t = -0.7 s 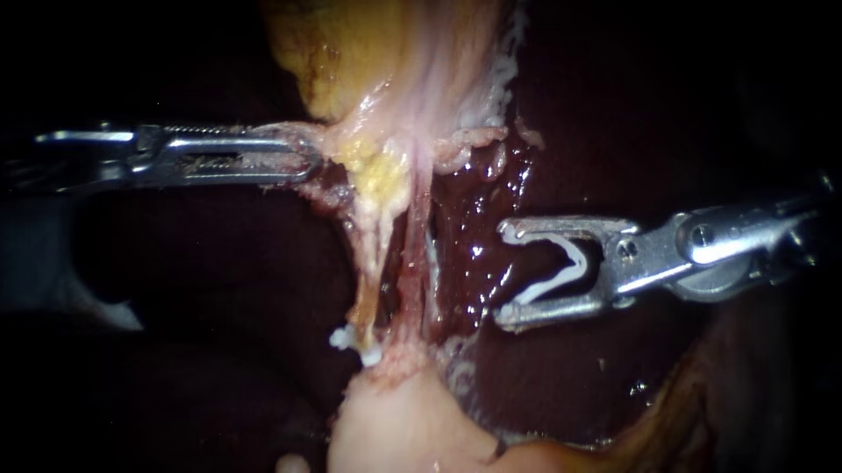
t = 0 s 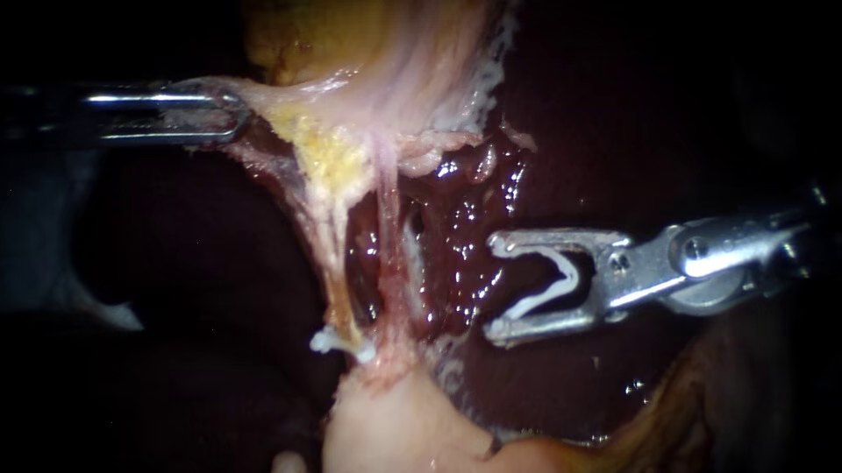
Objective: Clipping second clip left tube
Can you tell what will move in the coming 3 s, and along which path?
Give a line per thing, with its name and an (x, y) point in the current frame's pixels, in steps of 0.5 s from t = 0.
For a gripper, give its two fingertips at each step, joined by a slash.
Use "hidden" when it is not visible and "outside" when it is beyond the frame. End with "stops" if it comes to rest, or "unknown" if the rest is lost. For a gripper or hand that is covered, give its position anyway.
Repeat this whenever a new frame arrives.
white plastic clip: (542, 280) (442, 334) (394, 317) (342, 342) (320, 361) (308, 375) (300, 384)
right gripper: (491, 243)/(487, 334) (397, 298)/(389, 381) (349, 285)/(344, 363) (297, 310)/(294, 388) (276, 338)/(274, 396) (265, 365)/(262, 397) (258, 381)/(255, 398)

